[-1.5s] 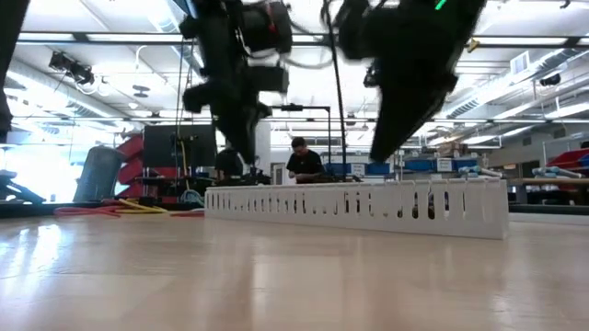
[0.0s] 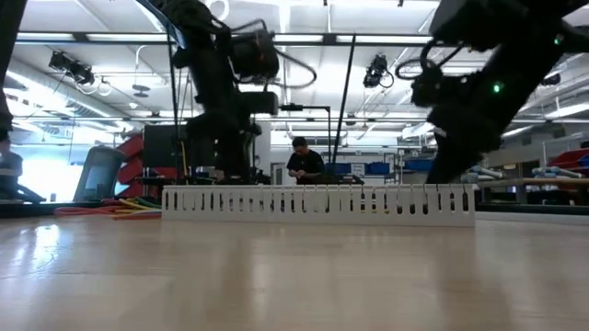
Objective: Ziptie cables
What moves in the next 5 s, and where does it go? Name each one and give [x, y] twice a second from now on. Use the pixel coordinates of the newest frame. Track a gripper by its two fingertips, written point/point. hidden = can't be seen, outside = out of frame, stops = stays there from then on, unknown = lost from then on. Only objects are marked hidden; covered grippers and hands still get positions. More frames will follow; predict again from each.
black zip tie: [341, 115] [341, 114] [341, 113] [341, 113] [341, 113] [341, 115] [342, 115] [342, 112] [343, 117] [352, 122] [362, 127]
black zip tie: [174, 112] [174, 111] [174, 109] [174, 109] [175, 109] [180, 110] [181, 110] [181, 110] [183, 110] [190, 112] [197, 115]
robot's left gripper: [247, 183]/[247, 183] [255, 171]/[255, 171] [265, 165]/[262, 166] [255, 170]/[249, 172] [250, 192]/[245, 195] [247, 194]/[247, 194] stops
robot's right gripper: [427, 191]/[427, 191] [407, 161]/[407, 161] [396, 157]/[396, 157] [384, 170]/[384, 170] [381, 168]/[381, 168] [376, 164]/[376, 164] [382, 196]/[382, 196] [410, 212]/[410, 212] [377, 198]/[377, 198] [417, 215]/[417, 215] [426, 193]/[426, 193]

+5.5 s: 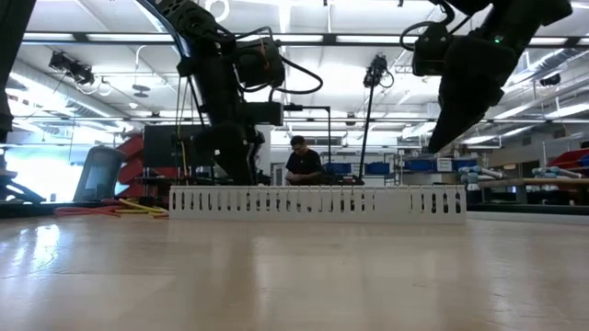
white slotted cable duct: [318, 204] [318, 204] [318, 204] [318, 204] [318, 204] [318, 204] [318, 204] [311, 204] [306, 203] [291, 203] [261, 203]
black zip tie: [366, 129] [366, 129] [366, 129] [362, 129] [358, 129] [358, 129] [366, 129] [359, 130] [352, 130] [335, 130] [314, 131]
black zip tie: [200, 116] [213, 114] [214, 114] [214, 114] [214, 114] [214, 114] [214, 114] [210, 114] [208, 114] [197, 114] [173, 115]
red and yellow cable bundle: [151, 209] [151, 209] [151, 209] [151, 209] [151, 209] [151, 209] [151, 209] [149, 209] [148, 209] [141, 209] [127, 209]
robot's left gripper: [254, 191]/[251, 194] [293, 146]/[290, 146] [368, 123]/[363, 124] [424, 156]/[426, 159] [434, 143]/[444, 144] [413, 188]/[424, 197] [427, 175]/[440, 185] [408, 190]/[420, 196] [398, 199]/[406, 204] [378, 205]/[386, 208] [348, 205]/[353, 207]
robot's right gripper: [430, 148]/[430, 148] [464, 145]/[464, 145] [481, 148]/[481, 148] [499, 162]/[499, 162] [503, 161]/[503, 161] [506, 159]/[506, 159] [504, 158]/[504, 158] [484, 152]/[485, 152] [456, 152]/[465, 151] [438, 162]/[450, 161] [426, 176]/[437, 176]

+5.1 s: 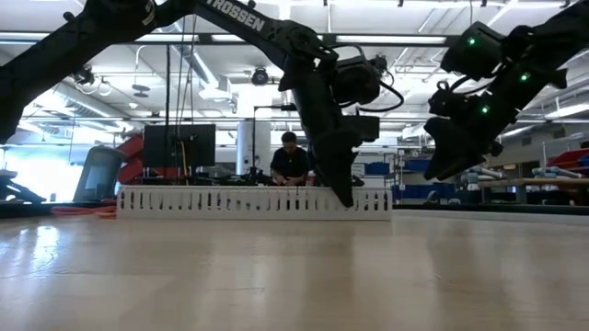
white slotted cable duct: [254, 203] [225, 203] [207, 203] stops
long white duct cover: [493, 216] [493, 216] [493, 216] [493, 216] [493, 216] [489, 216] [483, 216] [479, 217] stops
black zip tie: [310, 131] [279, 132] [260, 132] stops
black zip tie: [168, 116] [137, 112] [118, 110] [117, 110] [118, 110] [119, 110] [119, 111] [120, 113] [121, 113] [123, 113] [125, 115]
red and yellow cable bundle: [124, 210] [99, 210] [85, 211] stops
robot's left gripper: [343, 205]/[348, 206] [319, 206]/[326, 206] [305, 211]/[310, 212] [309, 209]/[314, 209] [312, 207]/[317, 206] [313, 206]/[319, 205] [311, 206]/[314, 208] [307, 208]/[310, 210] stops
robot's right gripper: [426, 176]/[437, 176] [425, 177]/[434, 178] [415, 180]/[427, 182] [412, 185]/[426, 187] [416, 205]/[430, 203] [416, 222]/[431, 222] [409, 210]/[418, 212] [400, 205]/[411, 210] [403, 211]/[412, 208] [407, 224]/[419, 222] [407, 223]/[416, 222]

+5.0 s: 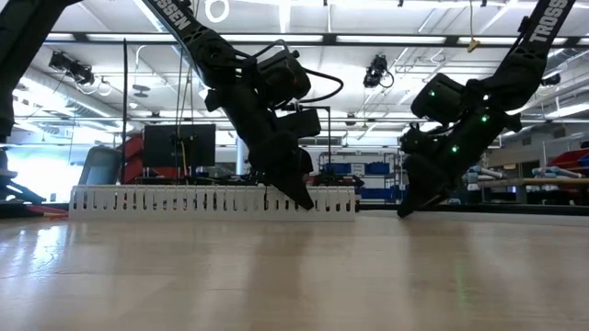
white slotted cable duct: [212, 203] [212, 203] [205, 202] [198, 202] [194, 202] stops
black zip tie: [125, 115] [124, 115] [118, 115] [111, 114] [107, 114] stops
red and yellow cable bundle: [89, 211] [89, 211] [85, 211] [81, 211] [77, 211] stops
robot's left gripper: [307, 209]/[308, 211] [307, 210]/[307, 212] [306, 210]/[305, 213] [288, 203]/[283, 206] [290, 201]/[289, 204] [312, 187]/[314, 189] [319, 200]/[321, 202] stops
robot's right gripper: [407, 223]/[416, 222] [407, 223]/[416, 222] [397, 216]/[404, 217] [391, 210]/[396, 213] [391, 210]/[396, 212] [391, 210]/[397, 212] [392, 211]/[397, 213] [387, 207]/[393, 209] [381, 205]/[387, 209] [383, 216]/[387, 215] [385, 221]/[387, 220]

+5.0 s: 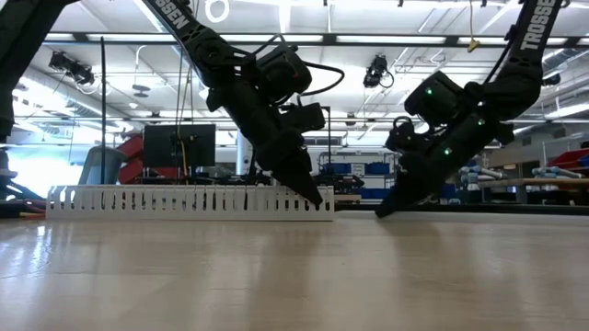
robot's left gripper: [317, 203]/[318, 206] [310, 206]/[310, 208] [305, 207]/[305, 209] stops
robot's right gripper: [385, 221]/[387, 220] [382, 219]/[385, 218] [383, 220]/[388, 221] [384, 224]/[388, 222] [385, 223]/[388, 222] [382, 221]/[385, 221] [376, 215]/[377, 215] [370, 207]/[373, 208] [353, 197]/[357, 198] [358, 211]/[362, 209] [365, 223]/[369, 222]

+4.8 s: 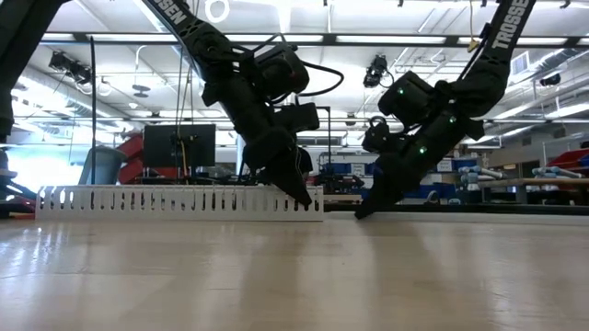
white slotted cable duct: [179, 203] [179, 203] [179, 203] [179, 203] [179, 203] [166, 203] stops
black zip tie: [94, 113] [95, 114] [95, 114] [95, 114] [95, 114] [83, 114] stops
red and yellow cable bundle: [63, 211] [63, 211] [63, 211] [63, 211] [63, 211] [50, 212] stops
robot's left gripper: [305, 207]/[304, 210] [305, 207]/[304, 210] [305, 207]/[304, 210] [305, 207]/[304, 210] [305, 207]/[304, 210] [293, 209]/[291, 212] [293, 210]/[291, 213] stops
robot's right gripper: [363, 222]/[368, 220] [366, 224]/[369, 222] [364, 222]/[367, 221] [360, 210]/[363, 211] [356, 189]/[357, 193] [352, 187]/[352, 189] [344, 205]/[346, 205] [348, 227]/[351, 225] [349, 228]/[351, 227] [346, 213]/[348, 214] [352, 210]/[352, 210]

